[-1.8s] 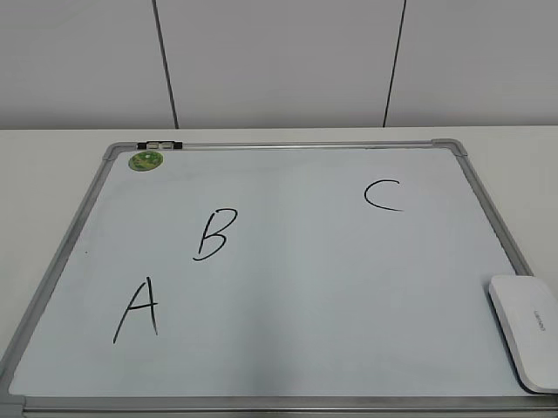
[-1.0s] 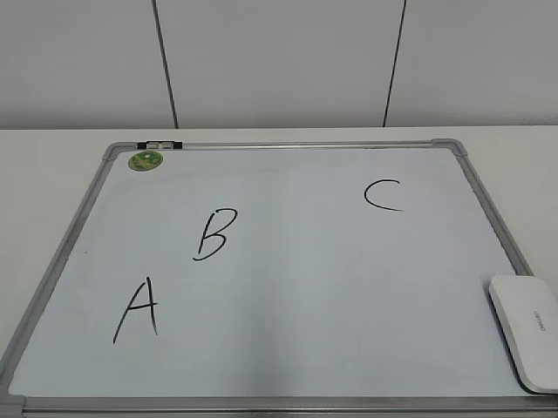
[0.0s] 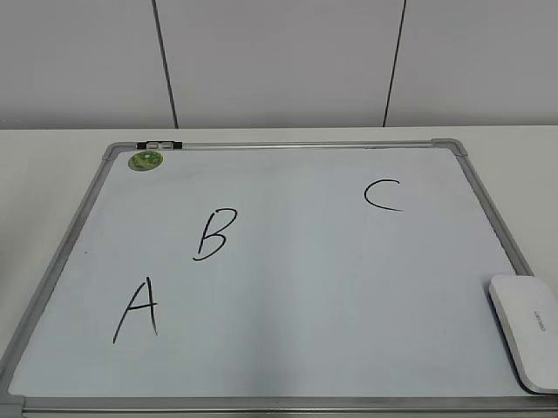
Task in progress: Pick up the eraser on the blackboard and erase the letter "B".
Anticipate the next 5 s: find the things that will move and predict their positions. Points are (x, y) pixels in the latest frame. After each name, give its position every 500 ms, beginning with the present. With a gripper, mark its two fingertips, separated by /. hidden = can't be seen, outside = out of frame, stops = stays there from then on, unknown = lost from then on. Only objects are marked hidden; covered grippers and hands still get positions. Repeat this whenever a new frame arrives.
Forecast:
robot's left gripper: outside outside/(28, 169) (34, 216)/(74, 214) (60, 218)/(88, 217) (67, 222)/(92, 222) (68, 225)/(92, 224) (75, 236)/(94, 235) (78, 236)/(94, 235) (78, 237)/(94, 236) (89, 239)/(90, 238) (89, 239)/(90, 239)

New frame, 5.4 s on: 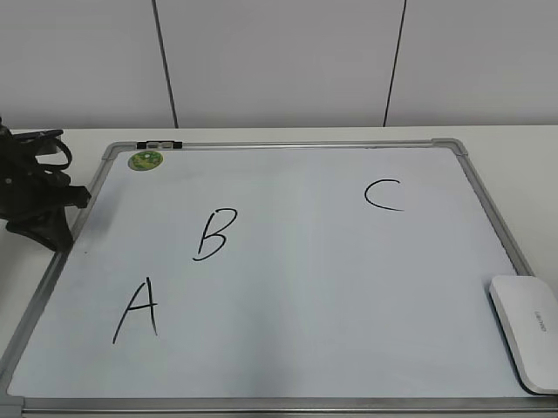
white board eraser: (535, 333) (535, 333) (535, 333) (535, 333) (535, 333) (535, 333) (535, 333) (535, 324) (533, 310) (497, 278) (436, 234)
robot's right gripper: outside outside (541, 318)/outside (535, 332)/outside (515, 328)/outside (504, 336)/outside (502, 341)/outside (499, 336)/(556, 336) (501, 335)/(554, 336) (507, 262)/outside (433, 222)/(483, 213)

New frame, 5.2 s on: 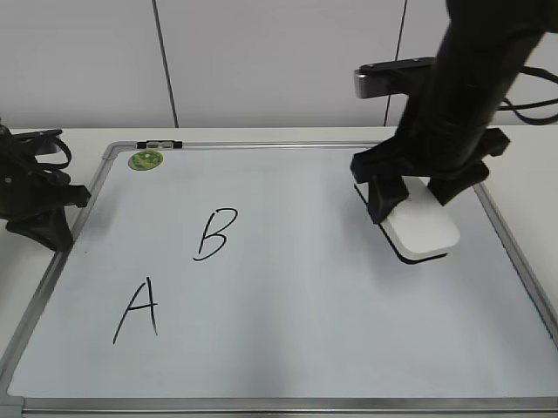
white board eraser: (407, 213) (329, 199) (269, 204) (256, 218) (253, 214) (246, 217) (199, 241) (197, 243) (201, 242) (225, 231) (267, 204)
robot's right gripper: (383, 217)/(428, 205) (297, 192)/(337, 179) (244, 201)/(281, 188) (240, 223)/(275, 208) (233, 216)/(266, 200) (226, 224)/(259, 205) (174, 253)/(207, 228) (174, 253)/(207, 228) (182, 248)/(215, 225) (209, 237)/(242, 216) (253, 217)/(286, 200)

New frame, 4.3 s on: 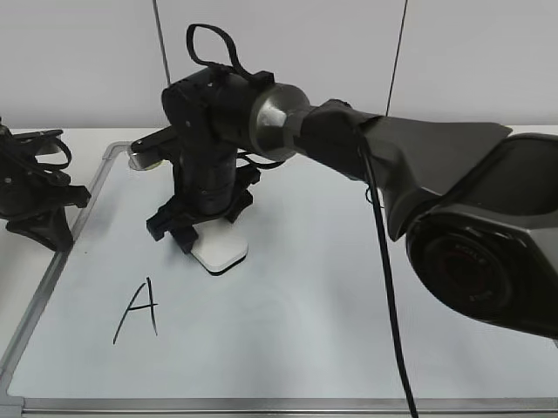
white board eraser: (208, 239) (248, 219) (292, 180) (337, 135) (419, 120) (511, 184) (515, 208) (503, 221) (492, 234) stops
robot's right gripper: (194, 245)/(227, 222) (236, 225)/(268, 207) (263, 209)/(295, 193) (276, 133)/(312, 117) (397, 124)/(439, 109) (494, 191)/(542, 182) (491, 207)/(537, 205) (476, 221)/(519, 219) (470, 232)/(511, 230) (465, 237)/(515, 235) (473, 164)/(524, 162)

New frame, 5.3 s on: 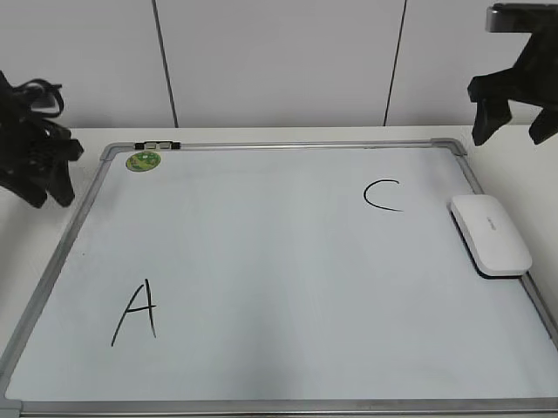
robot's left gripper: (74, 199)/(95, 199) (55, 115)/(83, 114) outside outside outside outside outside outside outside outside outside
robot's right gripper: (480, 142)/(530, 140) (510, 96)/outside outside outside outside outside stops

